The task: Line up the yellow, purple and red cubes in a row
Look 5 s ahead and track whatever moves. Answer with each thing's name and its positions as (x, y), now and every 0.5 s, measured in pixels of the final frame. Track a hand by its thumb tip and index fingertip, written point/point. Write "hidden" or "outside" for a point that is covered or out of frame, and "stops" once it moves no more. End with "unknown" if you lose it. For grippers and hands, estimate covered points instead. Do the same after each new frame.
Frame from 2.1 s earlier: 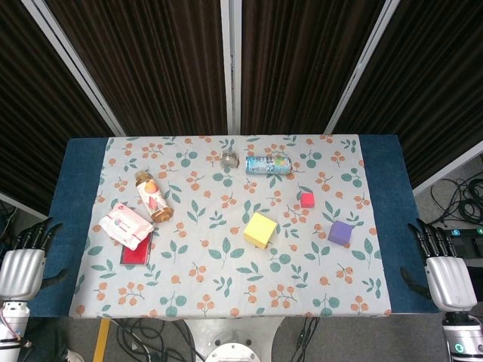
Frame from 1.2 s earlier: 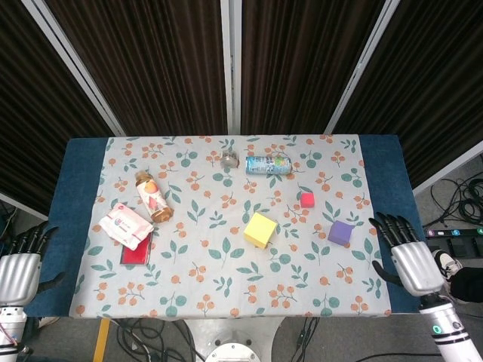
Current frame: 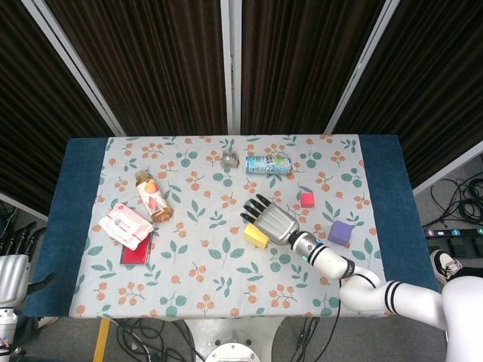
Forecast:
yellow cube: (260, 230) (256, 229) (257, 221) (252, 220) (251, 220) (250, 221) (247, 225) stops
left robot hand: (55, 274)/(46, 228) (55, 274)/(46, 228) (56, 275)/(47, 229) (55, 275)/(46, 229) (55, 276)/(46, 230) (54, 277)/(45, 231) (54, 278)/(45, 232) (56, 278)/(47, 232) (61, 277)/(54, 231) (65, 276)/(59, 231) (65, 276)/(59, 231)
right robot hand: (266, 238)/(241, 214) (264, 238)/(244, 214) (263, 232)/(249, 202) (262, 231)/(248, 193) (275, 224)/(259, 182) (265, 220)/(248, 179) (261, 231)/(238, 191) (290, 228)/(275, 188) (329, 234)/(324, 199) (341, 244)/(339, 217) (339, 241)/(338, 217)

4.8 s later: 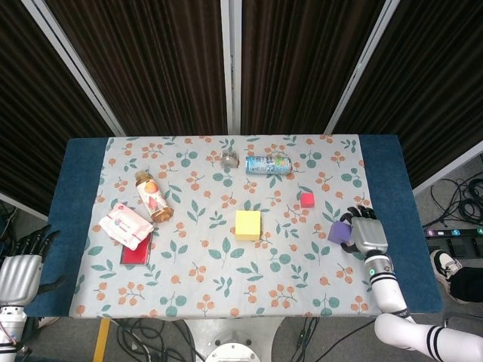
purple cube: (340, 233) (335, 228) (296, 223) (280, 224) (275, 226) (271, 226) stops
left robot hand: (65, 276)/(60, 231) (64, 276)/(58, 231) (61, 278)/(54, 232) (60, 278)/(54, 232) (58, 280)/(52, 234) stops
right robot hand: (341, 244)/(340, 219) (336, 238)/(335, 214) (300, 231)/(293, 209) (284, 232)/(276, 211) (278, 235)/(271, 213) (274, 235)/(267, 213) (273, 235)/(265, 213) (271, 235)/(262, 212) (283, 231)/(273, 203) (310, 217)/(303, 190) (310, 211)/(305, 189)

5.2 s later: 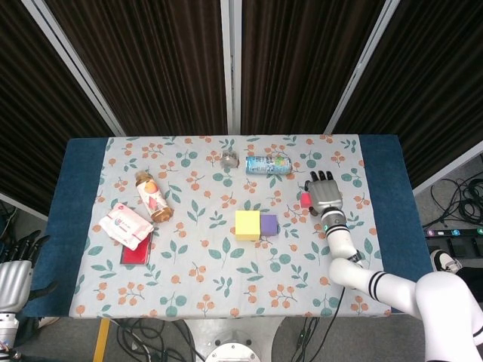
red cube: (307, 200) (309, 201) (303, 214) (289, 224) (285, 225) stops
right robot hand: (310, 209)/(306, 189) (312, 207)/(309, 191) (307, 219)/(303, 204) (293, 229)/(289, 214) (289, 231)/(285, 216) (287, 232)/(283, 216) (286, 232)/(281, 216) (292, 233)/(287, 214) (301, 235)/(294, 214) (298, 239)/(291, 219) (294, 244)/(288, 223)

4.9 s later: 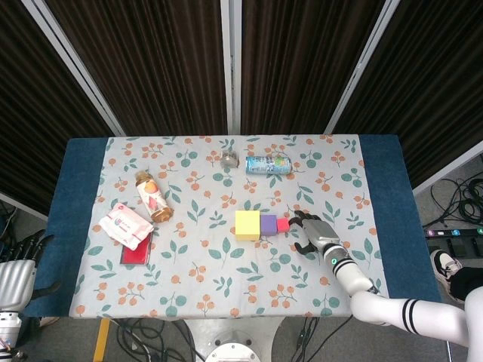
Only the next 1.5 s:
right robot hand: (295, 244)/(289, 222) (291, 244)/(285, 224) (308, 234)/(301, 213) (368, 243)/(367, 213)

